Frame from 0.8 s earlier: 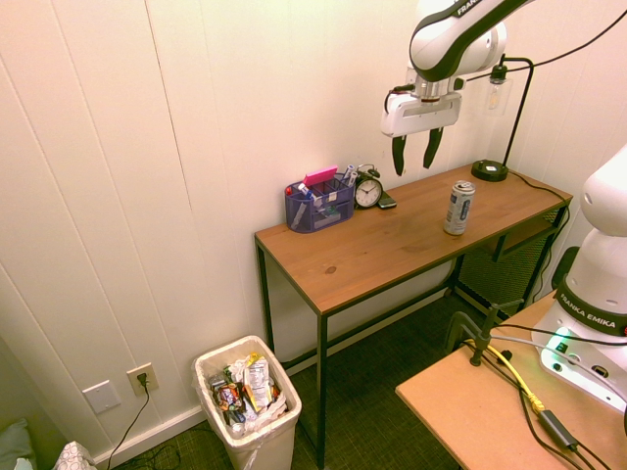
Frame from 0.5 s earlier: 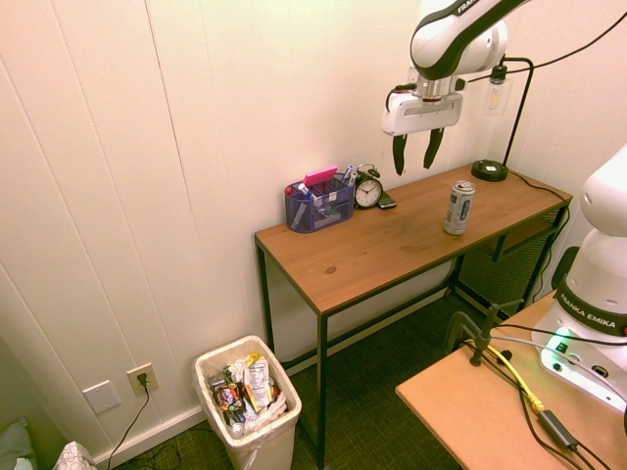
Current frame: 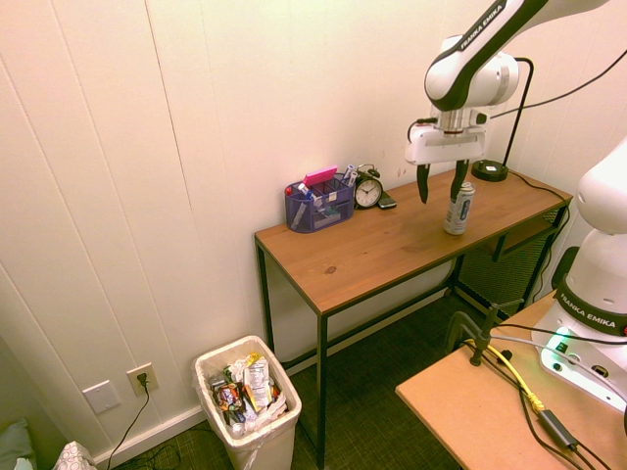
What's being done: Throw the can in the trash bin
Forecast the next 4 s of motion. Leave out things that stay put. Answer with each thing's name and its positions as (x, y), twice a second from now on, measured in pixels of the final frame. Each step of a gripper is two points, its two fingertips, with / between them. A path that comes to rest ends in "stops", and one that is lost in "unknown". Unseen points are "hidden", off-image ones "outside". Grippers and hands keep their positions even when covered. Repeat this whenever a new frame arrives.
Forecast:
silver drink can: (458, 208) (459, 208) (459, 208) (459, 208) (457, 207) (412, 191) (342, 195) (307, 257) (272, 318)
robot gripper: (424, 204)/(454, 201) (451, 209)/(481, 207) (453, 203)/(484, 201) (449, 203)/(475, 202) (447, 204)/(468, 203) (404, 189)/(424, 187) (331, 179)/(353, 173) (285, 203)/(311, 194) (240, 226)/(268, 215)

